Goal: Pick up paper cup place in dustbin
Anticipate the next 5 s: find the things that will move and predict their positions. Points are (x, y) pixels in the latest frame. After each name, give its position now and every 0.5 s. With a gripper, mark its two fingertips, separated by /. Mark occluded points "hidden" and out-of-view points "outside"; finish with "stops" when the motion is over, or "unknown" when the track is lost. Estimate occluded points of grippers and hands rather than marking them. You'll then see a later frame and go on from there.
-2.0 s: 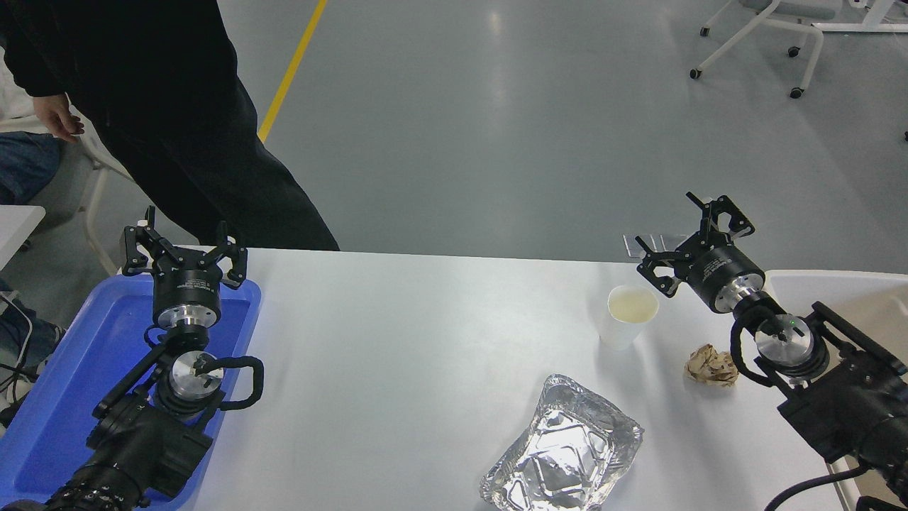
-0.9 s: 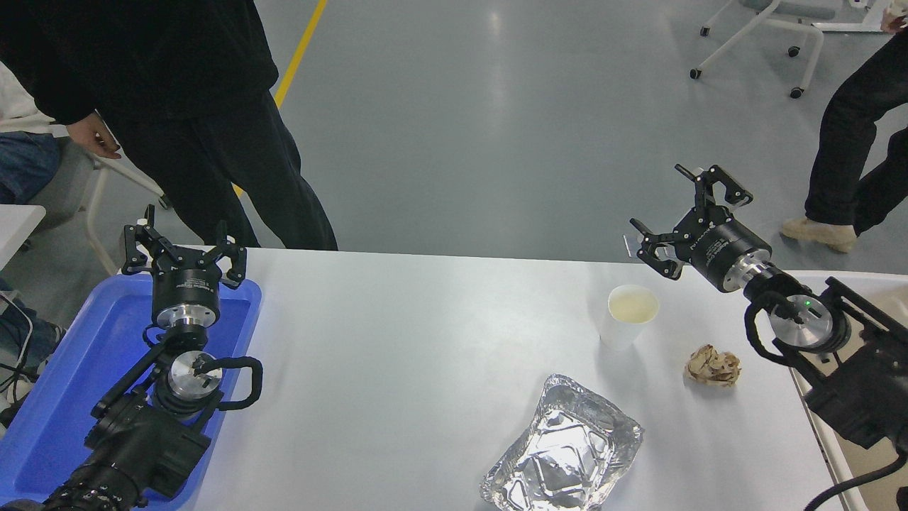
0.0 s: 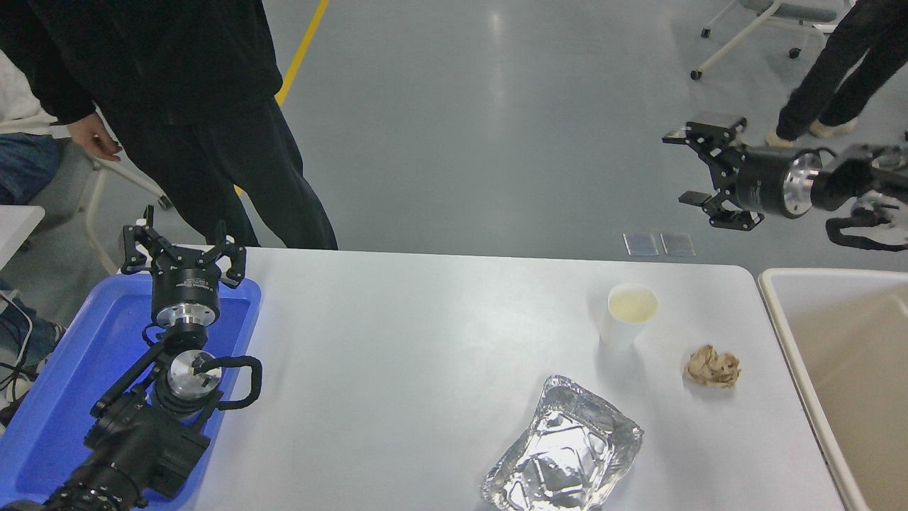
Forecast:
robot's right gripper: (669, 136)/(681, 193) (659, 190)/(708, 224) (676, 250)/(744, 266) (687, 293)/(765, 293) (691, 283)/(772, 273) (660, 229)/(729, 217) (641, 217)/(700, 210) (628, 269)/(682, 267) (628, 292)/(680, 291) (634, 299)/(676, 297) (635, 301)/(668, 299)

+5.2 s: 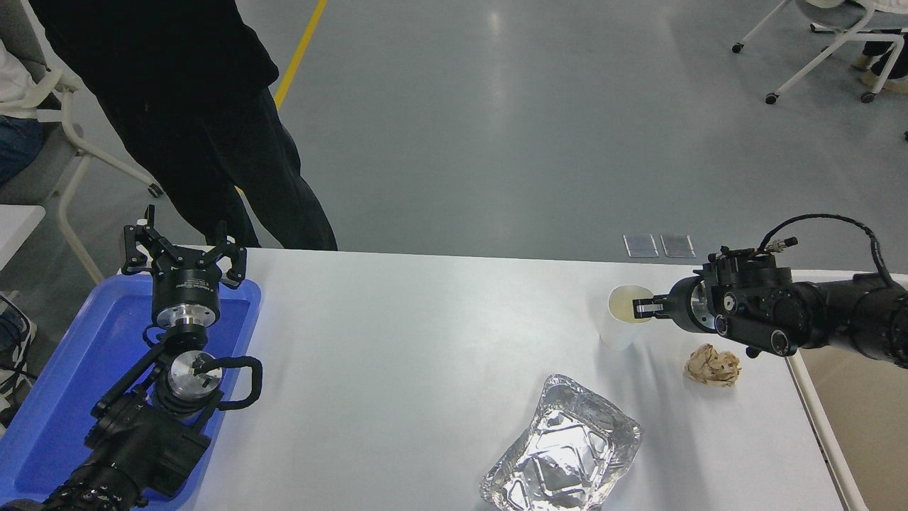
white paper cup: (627, 317) (627, 319) (648, 263) (696, 185) (788, 104) (878, 41) hidden hidden (897, 368) hidden hidden
robot's right gripper: (643, 303)/(655, 302) (648, 305)/(648, 305) (665, 252)/(665, 252) (721, 167)/(721, 167) (781, 82)/(781, 82) outside outside outside outside outside outside

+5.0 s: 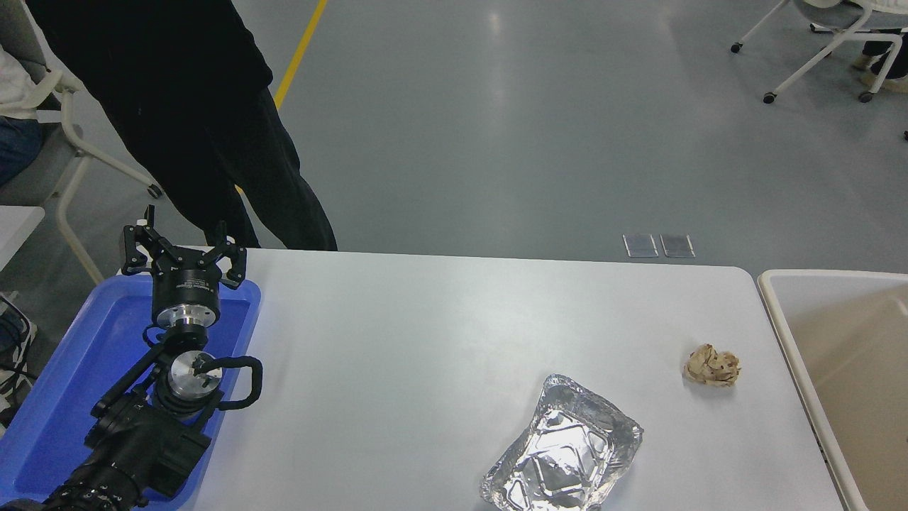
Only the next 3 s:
robot's right gripper: outside outside (870, 195)/(873, 256) (847, 160)/(878, 215) (826, 174)/(875, 220) (752, 183)/(825, 202) (698, 239)/(778, 241)

